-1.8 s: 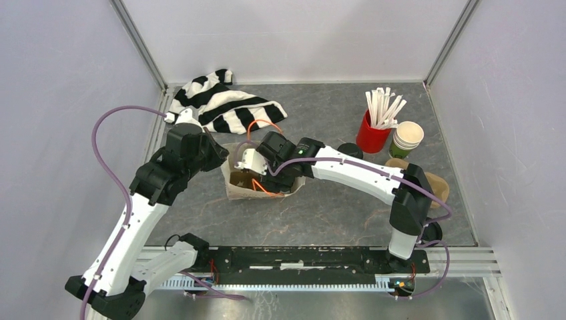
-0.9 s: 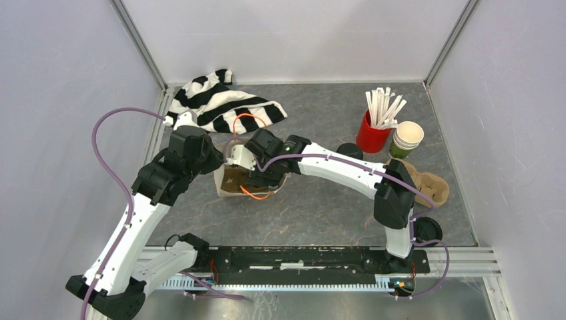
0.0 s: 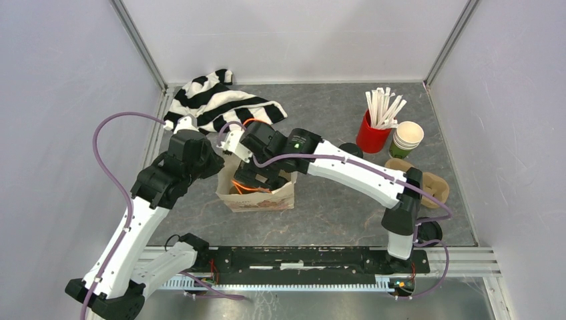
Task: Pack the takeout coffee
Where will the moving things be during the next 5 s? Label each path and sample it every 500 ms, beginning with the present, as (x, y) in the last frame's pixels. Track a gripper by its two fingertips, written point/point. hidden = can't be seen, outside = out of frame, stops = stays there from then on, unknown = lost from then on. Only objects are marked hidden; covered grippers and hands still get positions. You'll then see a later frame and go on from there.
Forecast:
paper bag with orange handles: (256, 179) (256, 179) (256, 177) (257, 176) (261, 170) (261, 164) (260, 163) (260, 163) (261, 163) (265, 163) (269, 163)
green coffee cup with black lid: (275, 186) (275, 186) (274, 184) (274, 181) (274, 171) (274, 161) (273, 159) (273, 159) (272, 159) (269, 160) (265, 161)
robot's left gripper: (222, 160)/(222, 160) (224, 161)/(224, 161) (224, 163)/(224, 163) (227, 164)/(227, 164) (231, 168)/(232, 167) (225, 169)/(242, 160) (198, 139)/(219, 130) (178, 158)/(197, 147) (218, 175)/(227, 168) (235, 200)/(242, 195) (264, 209)/(271, 203)
robot's right gripper: (259, 183)/(269, 157) (266, 152)/(286, 127) (305, 209)/(320, 186) (287, 205)/(305, 190) (296, 183)/(316, 173) (293, 149)/(315, 141) (302, 157)/(323, 146) (305, 170)/(325, 159) (300, 179)/(319, 171) (291, 171)/(310, 165) (281, 160)/(300, 155)

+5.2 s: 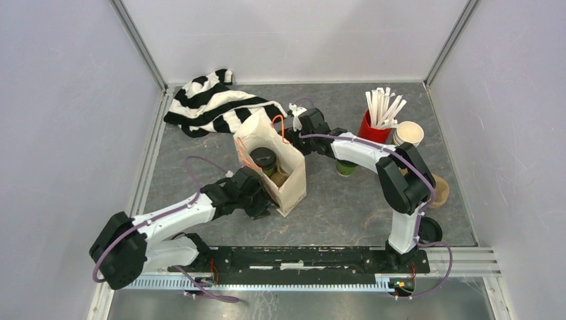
robot's left gripper: (269, 212)/(277, 205) (251, 200)/(261, 190) (228, 173)/(243, 169) (224, 124)/(247, 120) (214, 114)/(238, 107) (223, 134)/(244, 127) (224, 132)/(245, 125) stops
robot's right gripper: (280, 156)/(299, 149) (302, 138)/(323, 126) (325, 180)/(347, 170) (305, 198)/(325, 192) (310, 172)/(331, 168) (334, 155)/(360, 147) (341, 157)/(365, 151) stops

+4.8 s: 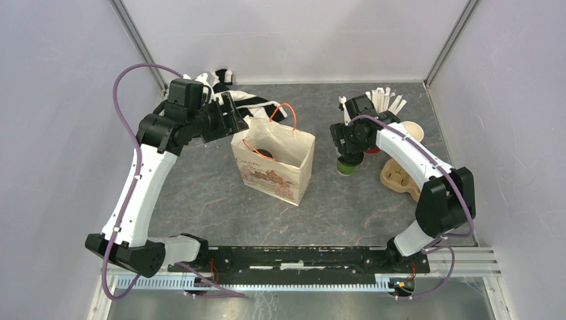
paper bag with orange handles: (273, 161) (273, 161) (273, 161) (273, 161) (273, 161) (270, 156) (266, 154) (259, 168) (258, 172) (260, 173) (262, 175)
green coffee cup with black lid: (263, 160) (263, 160) (263, 160) (263, 160) (262, 160) (256, 158) (250, 158) (244, 166) hidden (249, 168) (248, 171)
green coffee cup with black lid: (348, 159) (348, 159) (349, 157) (351, 148) (351, 136) (335, 123) (319, 118) (269, 158) (250, 187) hidden hidden
robot's left gripper: (227, 133)/(247, 126) (226, 134)/(246, 127) (222, 132)/(243, 125) (230, 130)/(246, 127) (242, 131)/(249, 130) (242, 130)/(242, 130) (234, 140)/(234, 140) (229, 146)/(229, 146) (229, 151)/(229, 151) (229, 156)/(229, 156) (230, 159)/(230, 159)
robot's right gripper: (340, 155)/(362, 150) (340, 154)/(360, 149) (343, 153)/(362, 147) (354, 145)/(375, 136) (353, 143)/(372, 130) (347, 130)/(366, 116) (328, 122)/(341, 107) (281, 165)/(290, 143) (255, 197)/(262, 170) (263, 196)/(268, 170) (261, 198)/(261, 175)

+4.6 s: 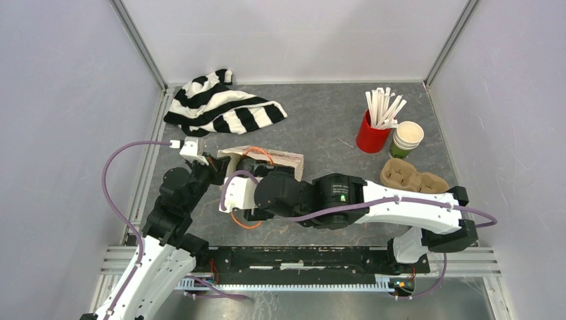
robot's left gripper: (229, 156)/(229, 156) (230, 159)/(230, 159) (226, 164)/(226, 164) (228, 168)/(228, 168) (236, 159)/(236, 159) (235, 163)/(235, 163) (236, 165)/(236, 165) stops
robot's right gripper: (264, 196)/(268, 171) (262, 198)/(261, 175) (275, 193)/(273, 172) (280, 183)/(279, 162) (280, 178)/(279, 157) (276, 173)/(274, 152) (275, 176)/(272, 155) (278, 175)/(276, 155) (278, 168)/(277, 148) (283, 171)/(284, 150) (282, 177)/(282, 157)

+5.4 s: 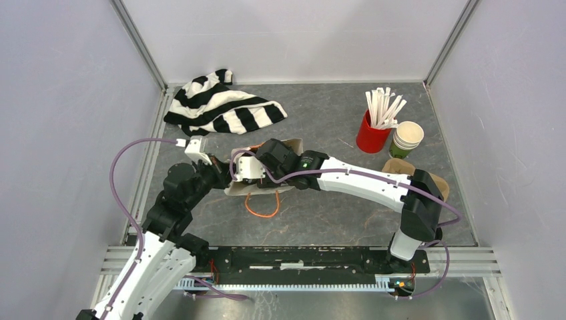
robot's left gripper: (238, 165)/(238, 165) (240, 160)/(240, 160) (244, 161)/(244, 161) (243, 161)/(243, 161) (240, 160)/(240, 160) (241, 161)/(241, 161) (241, 162)/(242, 162) (235, 160)/(245, 156) stops
robot's right gripper: (279, 171)/(279, 152) (279, 173)/(279, 154) (284, 189)/(285, 170) (282, 187)/(284, 168) (280, 190)/(284, 164) (268, 171)/(280, 144) (311, 108)/(342, 87) (387, 106)/(409, 108) (408, 103)/(414, 105) (400, 104)/(406, 106) (403, 106)/(403, 106)

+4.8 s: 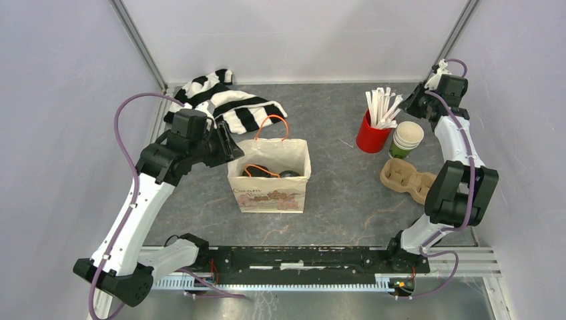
white wrapped straw: (391, 118) (403, 111) (347, 56) (298, 104) (261, 141) hidden hidden hidden hidden hidden hidden
robot's left gripper: (233, 157)/(243, 153) (233, 157)/(243, 153) (227, 154)/(237, 150) (220, 154)/(230, 151) (219, 156)/(229, 152) (219, 155)/(229, 152) (220, 155)/(231, 152) stops
robot's right gripper: (401, 105)/(401, 106) (419, 90)/(419, 90) (361, 46)/(361, 46) (288, 106)/(288, 106) (256, 132)/(256, 132) (300, 103)/(314, 89) (398, 114)/(412, 116) (398, 120)/(407, 121) (394, 127)/(399, 127) (394, 125)/(394, 125) (408, 111)/(408, 111)

